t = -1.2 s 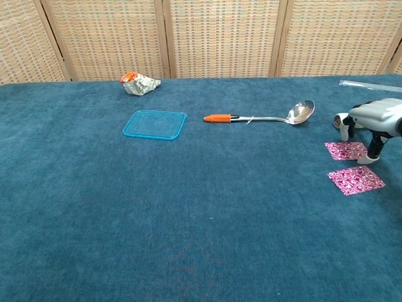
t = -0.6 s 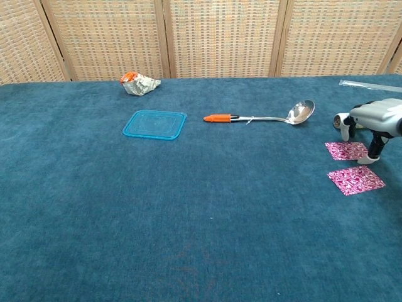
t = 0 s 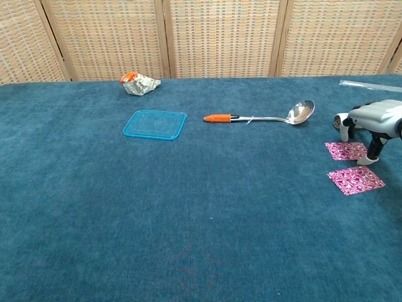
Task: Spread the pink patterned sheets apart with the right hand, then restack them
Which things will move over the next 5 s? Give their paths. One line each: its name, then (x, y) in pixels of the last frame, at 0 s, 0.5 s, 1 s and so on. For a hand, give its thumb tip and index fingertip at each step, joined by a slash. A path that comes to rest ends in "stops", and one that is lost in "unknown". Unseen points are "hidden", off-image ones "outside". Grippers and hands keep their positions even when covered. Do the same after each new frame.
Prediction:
pink patterned sheet: (347, 151) (349, 152) (349, 150) (350, 154) (363, 167) (365, 174) (354, 174) (354, 180) stops
right robot hand: (359, 162)/(345, 140) (359, 163)/(347, 142) (359, 160)/(346, 140) (357, 165)/(344, 145) (372, 179)/(354, 158) (375, 185)/(354, 163) (370, 184)/(343, 157) (377, 171)/(348, 137) (398, 139)/(379, 106) outside outside

